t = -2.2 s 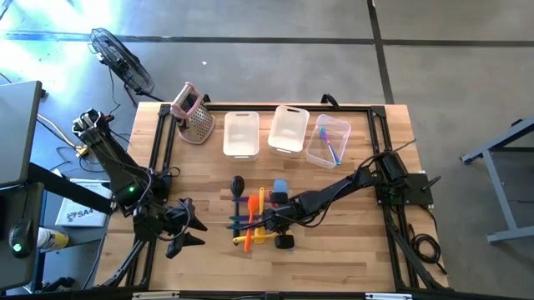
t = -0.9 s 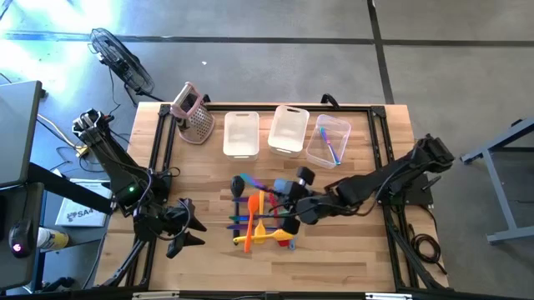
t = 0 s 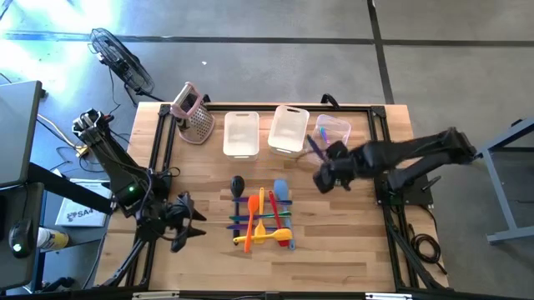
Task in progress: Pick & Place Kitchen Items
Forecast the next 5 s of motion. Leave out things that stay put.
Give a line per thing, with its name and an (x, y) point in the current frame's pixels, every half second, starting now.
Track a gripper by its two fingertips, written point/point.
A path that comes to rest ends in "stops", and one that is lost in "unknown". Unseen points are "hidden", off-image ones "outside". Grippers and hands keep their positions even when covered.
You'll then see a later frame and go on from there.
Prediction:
iridescent metal knife: (327, 162) (334, 151) (335, 146) (331, 145) stops
robot's left gripper: (207, 220)/(207, 233) (205, 205)/(206, 218) (205, 202)/(207, 214) (204, 206)/(205, 218) (202, 209)/(203, 222) (200, 220)/(202, 230) (211, 242)/(213, 252) (222, 238)/(227, 244) (231, 230)/(239, 233) (234, 232)/(243, 234) (234, 225)/(244, 229)
robot's right gripper: (331, 169)/(332, 168) (340, 156)/(341, 156) (340, 160)/(341, 159) (336, 155)/(338, 154) (330, 150)/(336, 147) (321, 151)/(326, 148) (297, 198)/(300, 195) (299, 223)/(301, 219) (302, 228)/(303, 223) (304, 226)/(305, 221) (308, 225)/(309, 220)

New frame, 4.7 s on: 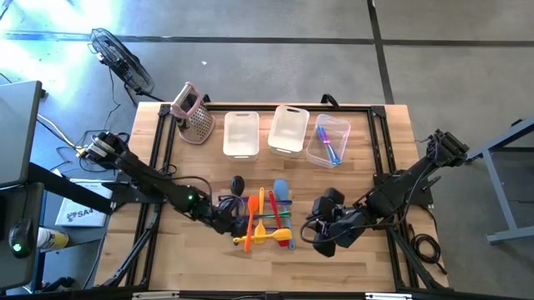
robot's right gripper: (306, 225)/(308, 220) (310, 229)/(311, 223) (316, 233)/(316, 227) stops

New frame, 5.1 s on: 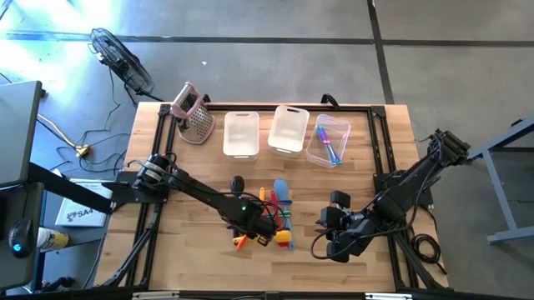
orange silicone spoon: (256, 226) (258, 225) (258, 219) (254, 204) (252, 160) (246, 124) (236, 108) (230, 135) (238, 139) stops
robot's left gripper: (249, 230)/(251, 231) (250, 231)/(251, 232) (254, 227)/(255, 228) (248, 208)/(249, 209) (249, 166)/(250, 166) (237, 123)/(237, 123) (233, 116)/(233, 116) (225, 144)/(225, 144) (234, 145)/(234, 145) (239, 146)/(239, 147) (237, 142)/(239, 142)
robot's right gripper: (317, 230)/(317, 224) (317, 230)/(317, 224) (317, 230)/(317, 224) (315, 233)/(315, 227) (318, 220)/(319, 214) (330, 194)/(332, 188) (337, 181)/(339, 176) stops

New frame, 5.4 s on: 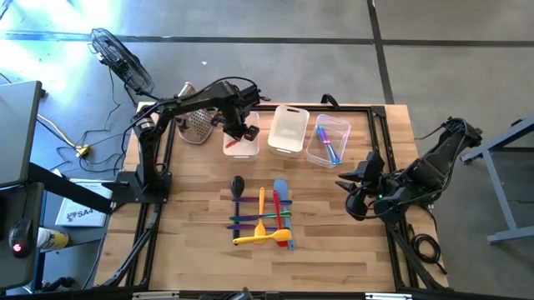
robot's left gripper: (238, 140)/(239, 141) (238, 142)/(239, 143) (243, 140)/(247, 142) (246, 153)/(254, 156) (239, 176)/(244, 186) (248, 210)/(258, 220) (241, 236)/(246, 250) (244, 238)/(244, 252) (247, 235)/(247, 247) stops
robot's right gripper: (337, 181)/(339, 176) (337, 181)/(339, 176) (337, 181)/(339, 176) (337, 177)/(339, 172) (337, 156)/(340, 151) (336, 182)/(337, 176) (341, 199)/(340, 193) (336, 203)/(336, 197) (340, 208)/(339, 202) stops

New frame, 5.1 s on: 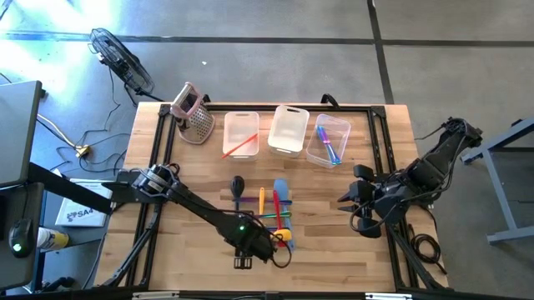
robot's left gripper: (248, 236)/(247, 247) (249, 236)/(248, 247) (250, 236)/(249, 247) (250, 236)/(249, 247) (251, 236)/(250, 247) (251, 236)/(250, 246) (249, 235)/(248, 246) (249, 239)/(248, 243) (248, 240)/(248, 243) (250, 245)/(250, 247) (253, 235)/(253, 237)

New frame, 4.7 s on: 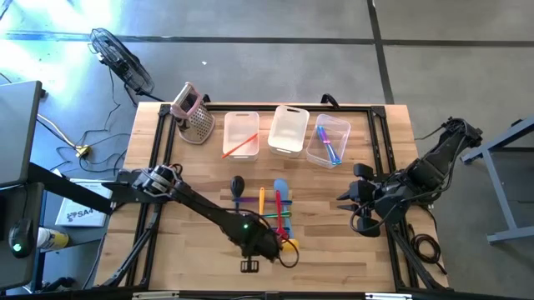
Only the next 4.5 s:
yellow silicone spoon: (270, 246) (268, 220) (267, 192) (268, 154) (263, 127) (246, 131) (230, 142) (236, 142) stops
robot's left gripper: (254, 245)/(254, 248) (258, 232)/(259, 234) (259, 201)/(261, 203) (263, 171)/(266, 172) (257, 135)/(259, 136) (222, 157)/(224, 158) (219, 160)/(221, 160) (229, 153)/(231, 154) (233, 151)/(236, 152) (233, 146)/(237, 147)
robot's right gripper: (338, 207)/(338, 200) (340, 214)/(339, 208) (354, 216)/(353, 209) (367, 215)/(366, 209) (374, 202)/(373, 196) (372, 194)/(372, 188) (366, 179)/(366, 173) (363, 172)/(365, 166) (363, 165)/(364, 159) (363, 163)/(365, 157)

